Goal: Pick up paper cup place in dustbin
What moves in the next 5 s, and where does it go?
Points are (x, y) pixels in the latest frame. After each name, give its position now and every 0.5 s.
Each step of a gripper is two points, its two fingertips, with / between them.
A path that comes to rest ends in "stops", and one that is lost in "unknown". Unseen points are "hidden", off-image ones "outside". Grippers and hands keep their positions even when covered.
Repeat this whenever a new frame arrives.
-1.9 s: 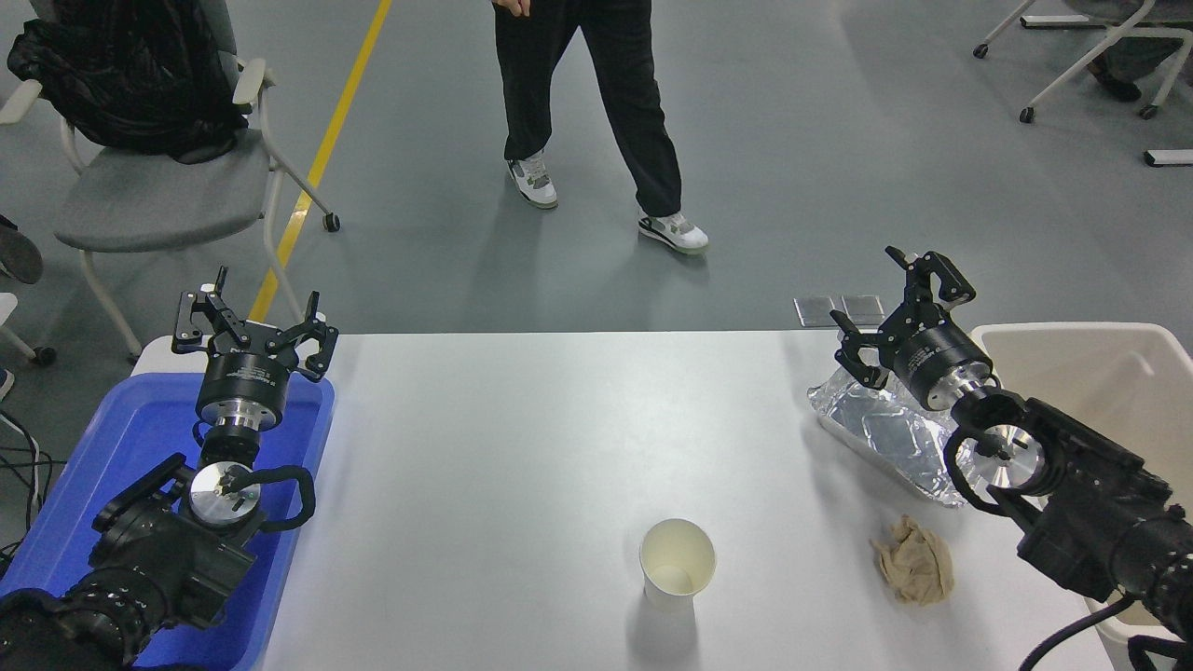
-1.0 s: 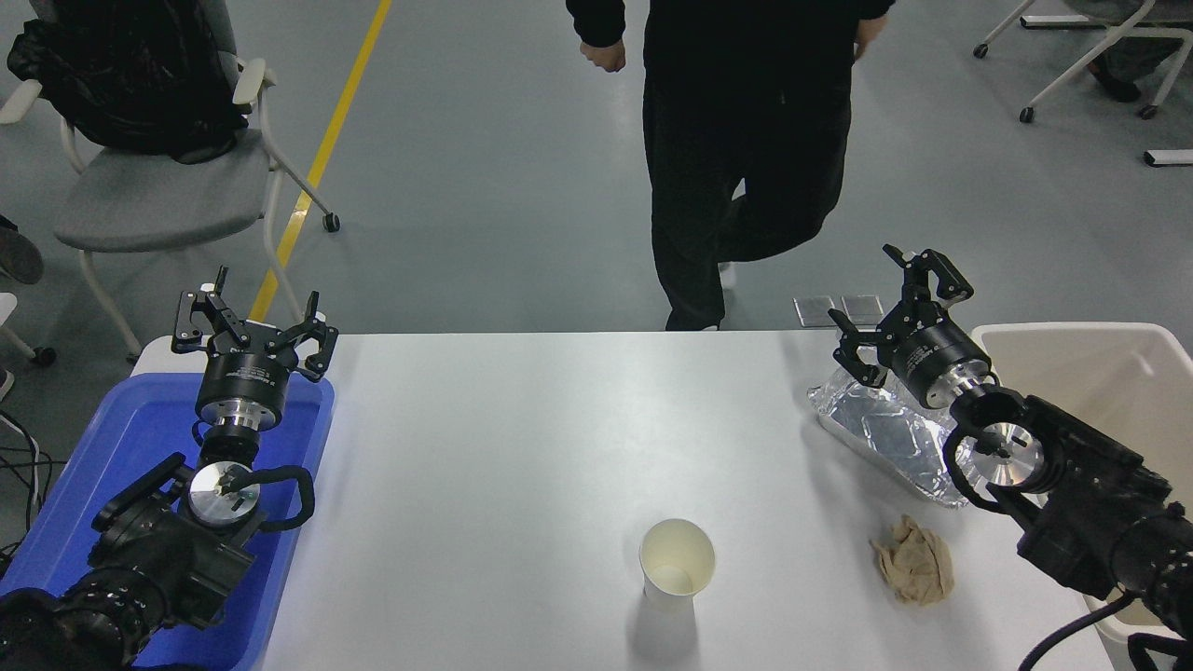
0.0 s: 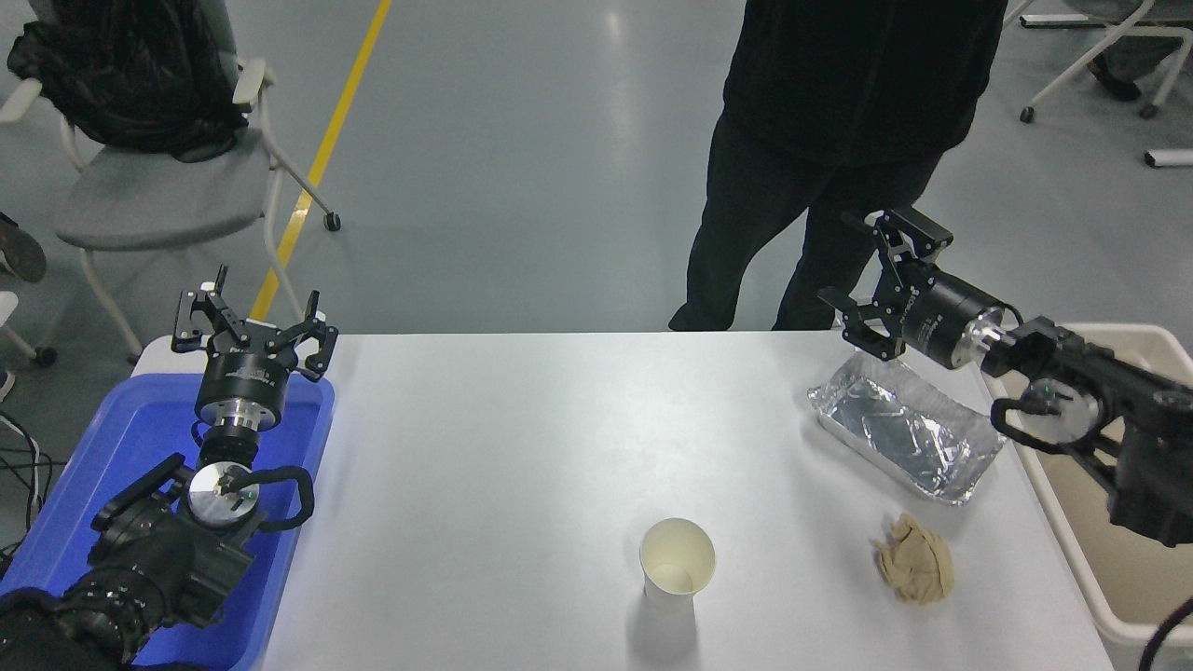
robot's right gripper: (845, 216)/(824, 286) (807, 220)/(831, 280) (781, 261)/(839, 291) (771, 334)/(845, 333) (767, 392)/(852, 388) (650, 438)/(738, 434) (640, 467)/(717, 453) (644, 499)/(716, 488) (659, 537)/(727, 524) (671, 554)/(726, 542) (703, 558)/(703, 558)

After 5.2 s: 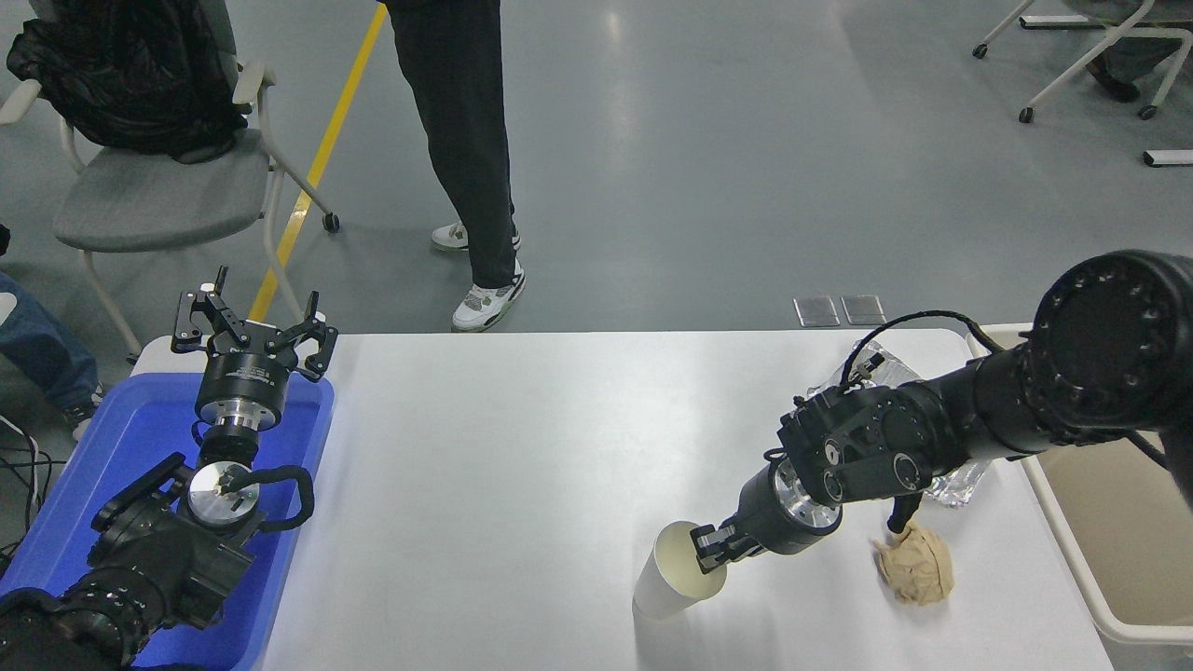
white paper cup: (677, 570) (666, 543) (691, 477) (753, 365) (914, 167) (1130, 82) hidden hidden (1166, 458) (1131, 501) hidden
robot's right gripper: (705, 560)/(705, 560) (695, 538)/(695, 538) (719, 467)/(719, 467) (768, 377)/(768, 377) (957, 141)/(957, 141) (1187, 93)/(1187, 93) outside outside outside outside (1180, 417)/(1180, 492)

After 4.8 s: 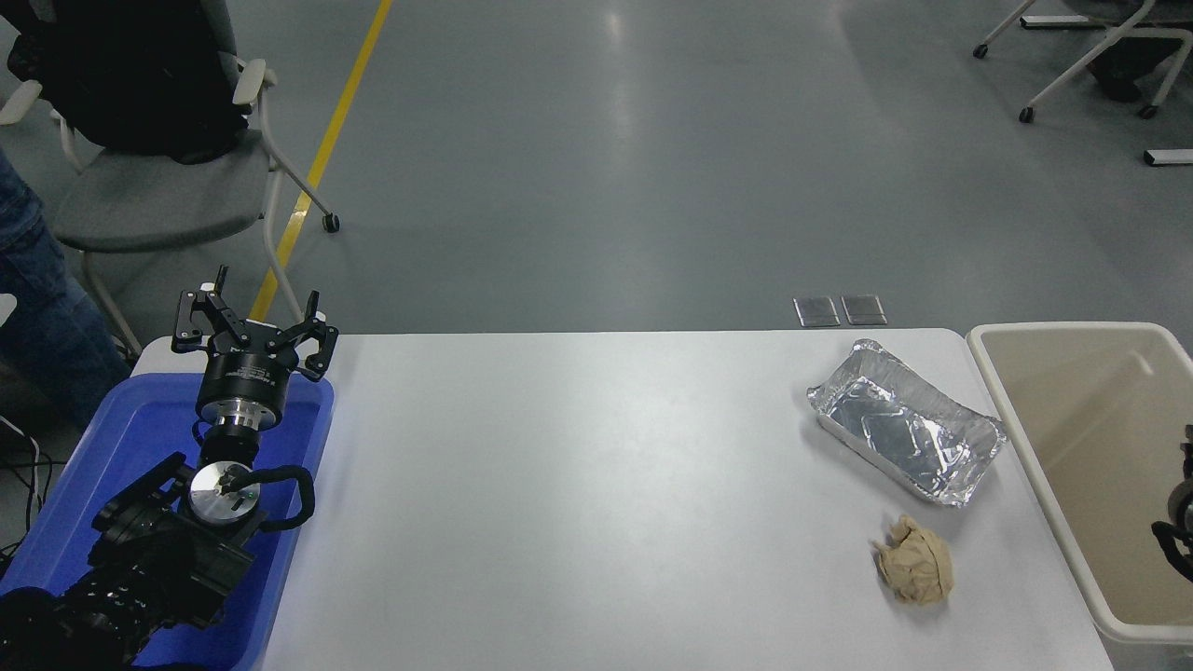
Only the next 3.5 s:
robot's right gripper: outside (1131, 329)/(1137, 402) (1006, 225)/(1037, 290) (910, 217)/(968, 261) (848, 286)/(927, 300) (767, 375)/(852, 369) (784, 393)/(876, 383) (843, 420)/(947, 408)

